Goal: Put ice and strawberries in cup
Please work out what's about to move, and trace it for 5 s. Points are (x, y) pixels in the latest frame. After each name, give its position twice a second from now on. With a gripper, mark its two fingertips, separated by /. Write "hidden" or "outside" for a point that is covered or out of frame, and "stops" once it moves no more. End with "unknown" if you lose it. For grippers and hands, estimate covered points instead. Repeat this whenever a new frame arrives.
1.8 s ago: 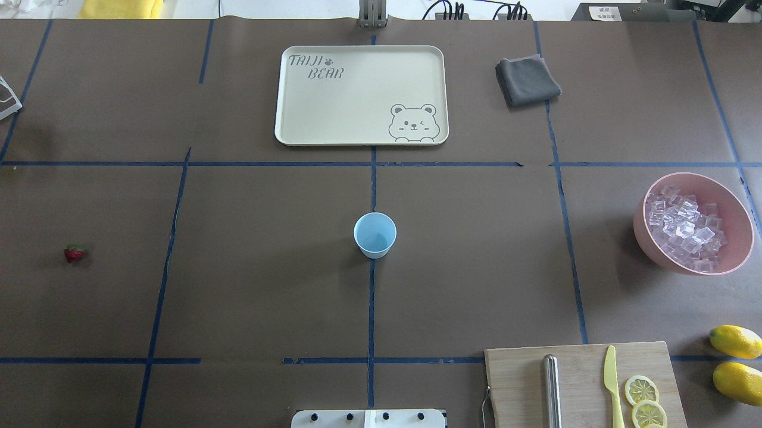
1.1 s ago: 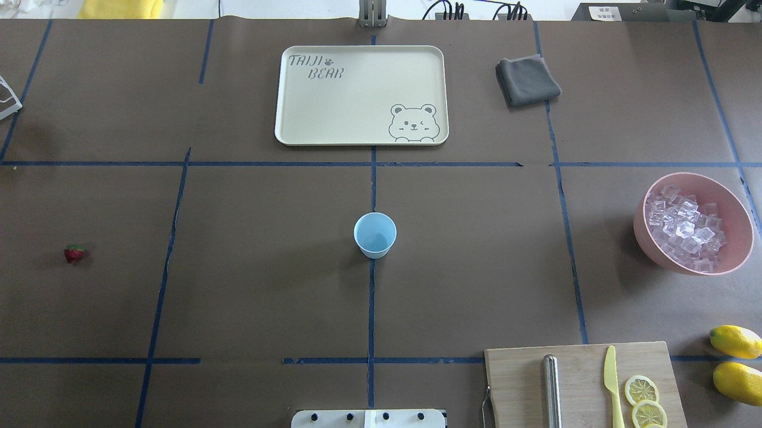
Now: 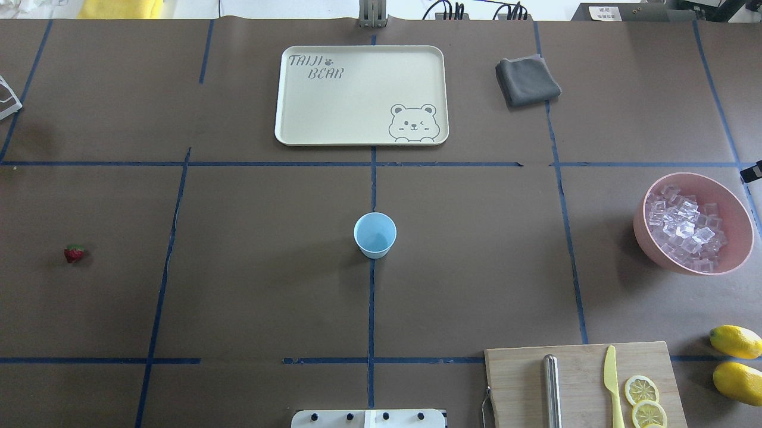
clear ice cube: (704, 235) (704, 235) (704, 235) (704, 235) (704, 235) (704, 235) (704, 235) (704, 233) (707, 230) (708, 223) (623, 190)
robot's right gripper: (743, 179)/outside (721, 226)/(755, 210) (692, 238)/(720, 215) (689, 241)/(716, 216) (696, 247)/(722, 223) (697, 249)/(722, 226) (698, 249)/(720, 228) (701, 243)/(711, 234) (706, 242)/(715, 233) (710, 235)/(719, 226) (625, 201)/(635, 195)

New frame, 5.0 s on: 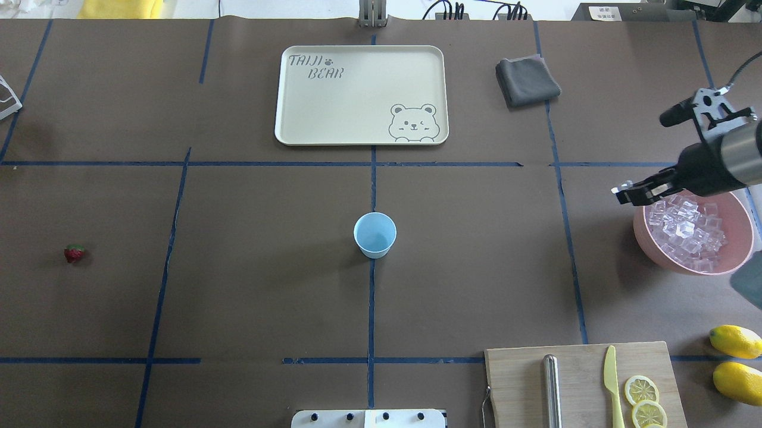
clear ice cube: (621, 189) hidden hidden hidden hidden hidden (374, 243) stops
robot's right gripper: (622, 200)/(632, 194) (463, 204)/(476, 201) (388, 210)/(402, 208) (374, 227)/(388, 226) (360, 229)/(394, 224) (410, 196)/(447, 193) (518, 169)/(556, 168) (621, 178)/(659, 176) (669, 212)/(710, 212) (681, 227)/(722, 228) (676, 224)/(716, 225)

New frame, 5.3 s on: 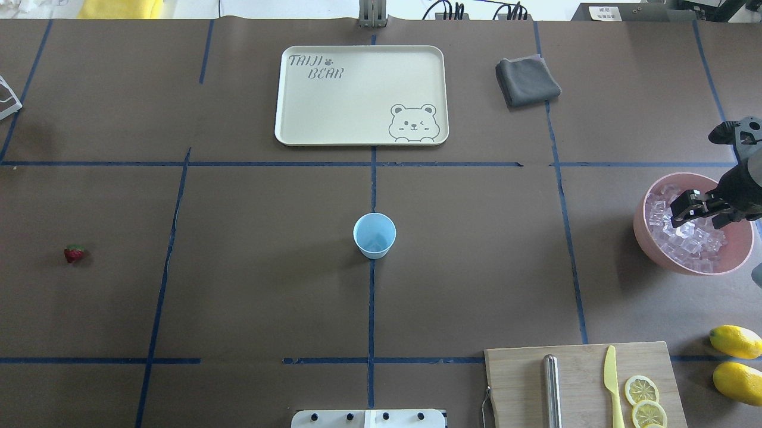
clear ice cube: (685, 228) (685, 228) (686, 229) (687, 229) (689, 230) (686, 231) (667, 203) (516, 198) (401, 210) (372, 224) (373, 233)
robot's right gripper: (673, 225)/(712, 226) (666, 225)/(702, 225) (674, 228)/(695, 228) (676, 229)/(696, 229) (677, 230)/(694, 230) (676, 228)/(687, 229) (665, 204)/(677, 204) (506, 193)/(518, 196) (391, 208)/(402, 212) (364, 223)/(375, 227) (365, 226)/(379, 232)

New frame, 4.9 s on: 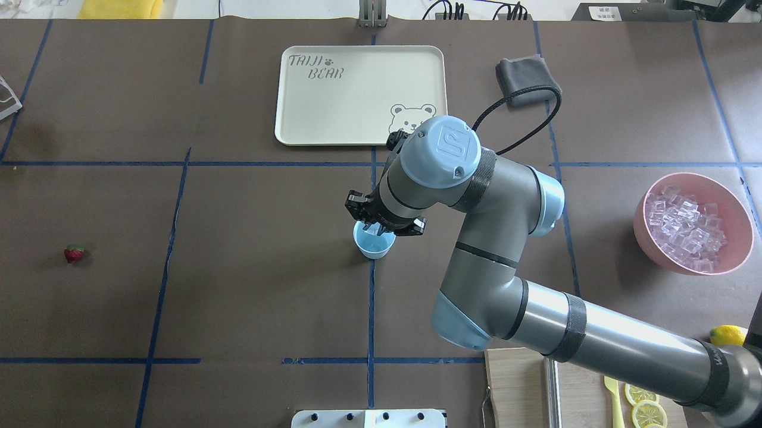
robot's right gripper: (366, 227)/(377, 231) (371, 212)/(403, 225) (477, 166)/(520, 186) (589, 167)/(635, 177) (649, 195)/(696, 190) (667, 205)/(710, 199) (670, 208)/(710, 206) (668, 208)/(707, 208) (673, 209)/(696, 209) (675, 208)/(691, 208) (679, 197)/(697, 197)

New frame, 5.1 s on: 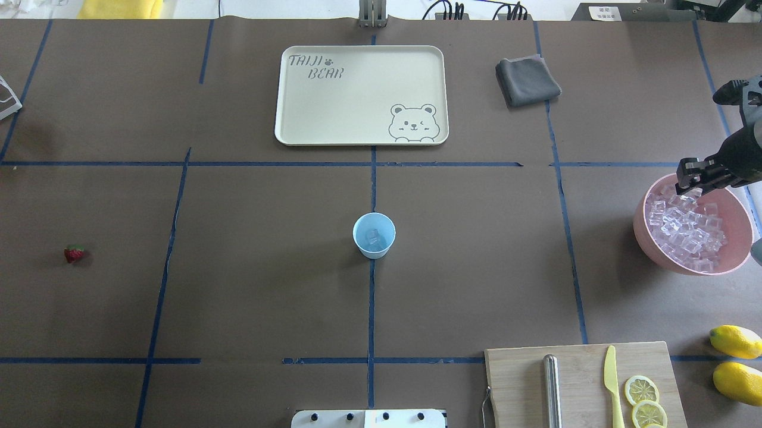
clear ice cube: (693, 193) (640, 177) (534, 193) (421, 214) (377, 228) (376, 239) stops
robot's left gripper: outside outside outside outside outside outside outside (6, 232)/(58, 234) (46, 245)/(93, 252) (57, 243)/(98, 253) (55, 246)/(95, 255)
robot's right gripper: (673, 189)/(691, 189) (569, 171)/(586, 175) (439, 200)/(456, 206) (380, 212)/(395, 219) (370, 221)/(385, 227) (357, 213)/(394, 228) (411, 190)/(456, 208) (497, 176)/(542, 187) (506, 176)/(551, 186) stops

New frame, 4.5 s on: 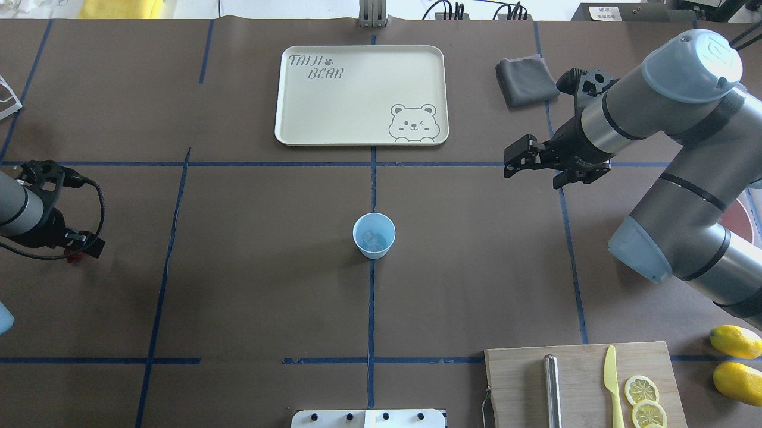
red strawberry: (75, 253) hidden hidden hidden hidden hidden (270, 222) (334, 219) (355, 231) (368, 228) (368, 235)
robot's left gripper: (57, 243)/(98, 253) (55, 245)/(95, 254) (54, 249)/(90, 257) (63, 252)/(83, 257) (75, 249)/(90, 252) (137, 225)/(153, 223) (262, 224)/(277, 220) (321, 221)/(335, 216) (346, 234)/(361, 230) (360, 233)/(375, 229) (361, 233)/(382, 228)
robot's right gripper: (506, 175)/(551, 185) (506, 174)/(551, 184) (506, 175)/(551, 185) (506, 175)/(551, 185) (515, 175)/(560, 186) (543, 174)/(588, 185) (562, 173)/(607, 181) stops

